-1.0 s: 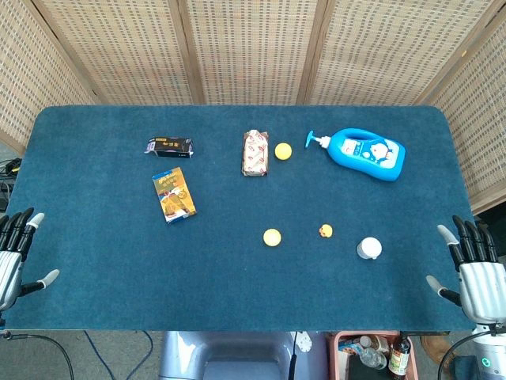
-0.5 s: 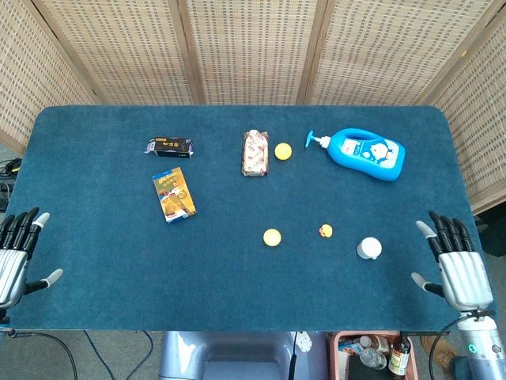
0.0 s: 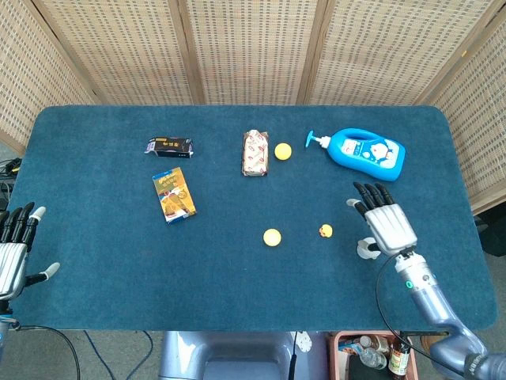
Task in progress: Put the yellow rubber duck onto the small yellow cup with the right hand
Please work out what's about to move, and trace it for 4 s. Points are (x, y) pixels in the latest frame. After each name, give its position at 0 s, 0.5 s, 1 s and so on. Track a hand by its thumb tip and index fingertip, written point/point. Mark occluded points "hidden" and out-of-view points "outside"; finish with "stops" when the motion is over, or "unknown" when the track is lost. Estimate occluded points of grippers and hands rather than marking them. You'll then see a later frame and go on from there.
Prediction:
yellow rubber duck: (326, 231) (326, 231) (326, 231) (325, 231) (317, 233) (288, 236) (273, 237) stops
right robot hand: (360, 243)/(348, 202) (336, 237)/(330, 213) (327, 239)/(320, 218) (329, 238)/(325, 222) (320, 240)/(316, 225) (292, 242)/(286, 228) (279, 244)/(270, 226) (288, 242)/(270, 207) (346, 249)/(338, 203)

